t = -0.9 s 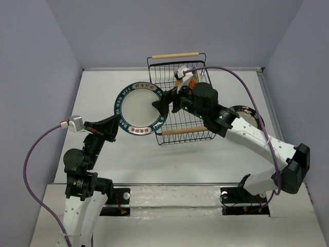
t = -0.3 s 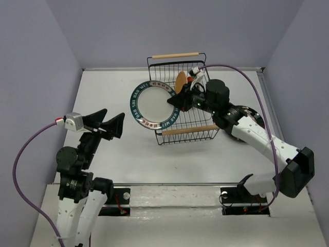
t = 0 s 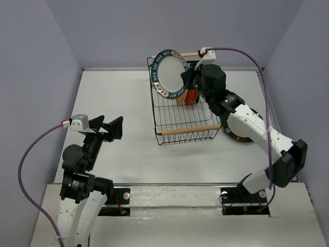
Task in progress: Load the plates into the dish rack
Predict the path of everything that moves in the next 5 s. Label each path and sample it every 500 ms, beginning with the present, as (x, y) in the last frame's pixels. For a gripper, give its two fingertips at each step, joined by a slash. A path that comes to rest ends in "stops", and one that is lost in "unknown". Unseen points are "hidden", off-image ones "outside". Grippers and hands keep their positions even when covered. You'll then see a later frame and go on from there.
white plate with green lettered rim: (170, 74) (178, 84) (177, 86) stops
cream plate with dark striped rim: (243, 123) (243, 123) (243, 123) (243, 123) (243, 123) (243, 123) (243, 123) (242, 122) (241, 117) (253, 114) (259, 91)
robot's left gripper: (104, 115)/(121, 116) (106, 115)/(123, 116) (108, 115)/(125, 117) (108, 116)/(125, 117) (108, 116)/(125, 117) (109, 116)/(126, 118) (109, 119)/(126, 123) (109, 120)/(126, 124) (110, 120)/(126, 124) (111, 119)/(128, 123) (113, 119)/(129, 122)
robot's right gripper: (183, 73)/(183, 73) (187, 78)/(188, 78) (184, 80)/(184, 80) (182, 81)/(182, 81) (178, 80)/(183, 80) (186, 66)/(202, 67) (249, 117)/(259, 126) (253, 134)/(258, 146) (241, 129)/(241, 130) (250, 128)/(250, 128) (269, 105)/(269, 105)

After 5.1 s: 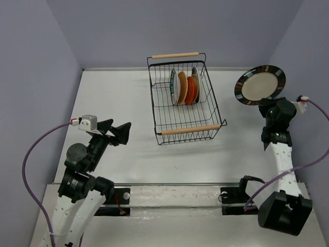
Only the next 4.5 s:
cream plate with dark striped rim: (260, 85) (183, 64) (170, 79) (170, 82) (168, 86) (167, 86) stops
robot's right gripper: (262, 97)/(262, 97) (204, 64)/(204, 65) (182, 69)/(183, 69) (177, 69)/(177, 69) (174, 75)/(174, 75) (172, 75)/(172, 75) (165, 80)/(173, 78) (165, 77)/(176, 75) (174, 80)/(194, 78) (239, 100)/(255, 103)

